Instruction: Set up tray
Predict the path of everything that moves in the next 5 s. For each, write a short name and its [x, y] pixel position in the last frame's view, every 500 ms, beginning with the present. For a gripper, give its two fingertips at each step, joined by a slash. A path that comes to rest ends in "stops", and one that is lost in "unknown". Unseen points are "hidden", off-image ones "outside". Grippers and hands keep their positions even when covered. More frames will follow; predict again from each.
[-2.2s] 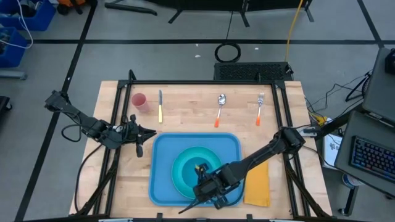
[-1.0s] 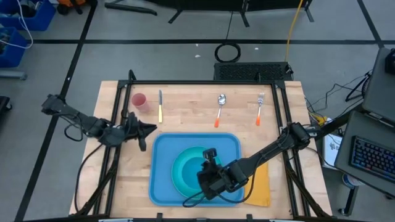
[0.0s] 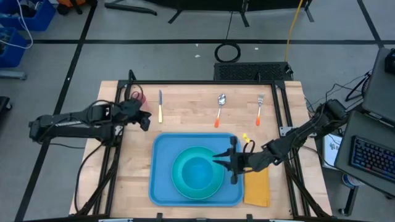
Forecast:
robot's left gripper: [150, 113]/[151, 114] [145, 107]/[146, 108] [143, 104]/[144, 105] [141, 102]/[146, 106] [139, 101]/[145, 104] [139, 102]/[145, 106] [139, 102]/[145, 106] [142, 103]/[142, 104] [143, 103]/[143, 103] [151, 105]/[151, 105] [162, 105]/[162, 105]

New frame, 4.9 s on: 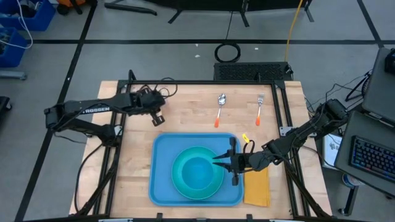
pink cup: hidden hidden [185, 113] [197, 119] [209, 126] [214, 131] [218, 136] [223, 140] [224, 143] stops
robot's left gripper: [160, 105]/[160, 105] [172, 111]/[172, 111] [180, 117]/[180, 118] [193, 122]/[193, 122] [206, 130]/[206, 130] [213, 136]/[213, 136] [219, 143]/[219, 143] stops
robot's right gripper: [213, 162]/[213, 159] [212, 162]/[212, 158] [214, 168]/[214, 164] [219, 169]/[219, 165] [224, 171]/[224, 170] [235, 176]/[235, 176] [245, 175]/[245, 175] stops

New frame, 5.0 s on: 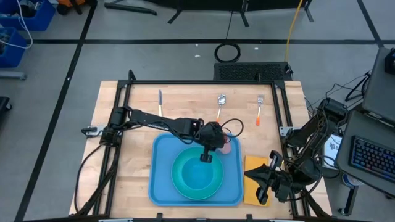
robot's left gripper: [219, 145]/[219, 146] [219, 145]/[219, 146] [220, 143]/[219, 147] [222, 142]/[221, 148] [222, 138]/[221, 145] [217, 133]/[217, 139] [212, 146]/[212, 146] [208, 149]/[208, 149] [187, 140]/[187, 140] [171, 141]/[171, 141] [162, 137]/[162, 138]
robot's right gripper: [245, 173]/[245, 173] [245, 173]/[245, 173] [245, 173]/[245, 173] [245, 173]/[245, 173] [245, 173]/[245, 173] [245, 172]/[245, 172] [244, 171]/[244, 171] [243, 173]/[243, 173] [240, 169]/[240, 169] [233, 158]/[233, 158] [235, 152]/[237, 149]

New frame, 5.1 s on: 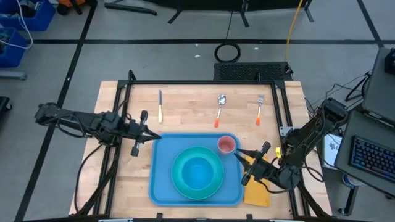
yellow napkin: [257, 181] [257, 181] [257, 181] [257, 181] [257, 181] [257, 181] [257, 181] [257, 181] [256, 182] [255, 185] [255, 190]
robot's right gripper: [235, 153]/[237, 149] [234, 153]/[237, 149] [228, 171]/[229, 166] [226, 177]/[226, 173] [232, 178]/[232, 173] [239, 193]/[239, 189] [246, 203]/[246, 199] [249, 207]/[250, 203] [249, 207]/[250, 203] [251, 209]/[251, 205] [251, 206]/[251, 205]

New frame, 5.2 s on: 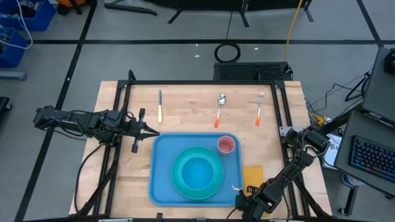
yellow napkin: [255, 191] [255, 186] [254, 184] [253, 185] [253, 188] [251, 194] [250, 197] stops
robot's right gripper: [252, 207]/[252, 207] [246, 204]/[246, 203] [247, 201]/[247, 201] [246, 191]/[246, 191] [241, 197]/[241, 197] [242, 201]/[242, 201] [239, 202]/[240, 197] [240, 196]/[243, 190] [252, 179]/[257, 174] [259, 175]/[265, 171] [258, 175]/[264, 172]

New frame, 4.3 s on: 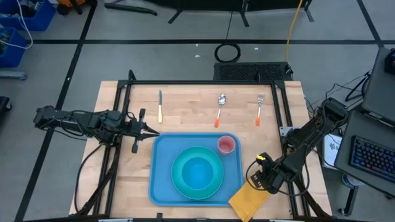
yellow napkin: [251, 197] [251, 197] [251, 197] [251, 197] [250, 197] [249, 197] [247, 197] [246, 195] [244, 191] [242, 187] [235, 178]
robot's right gripper: [258, 176]/[264, 172] [259, 175]/[265, 171] [257, 174]/[263, 170] [255, 174]/[258, 172] [253, 173]/[253, 173] [251, 174]/[251, 174] [248, 174]/[248, 174] [244, 174]/[244, 174] [238, 171]/[238, 171] [233, 169]/[233, 169] [227, 166]/[227, 166]

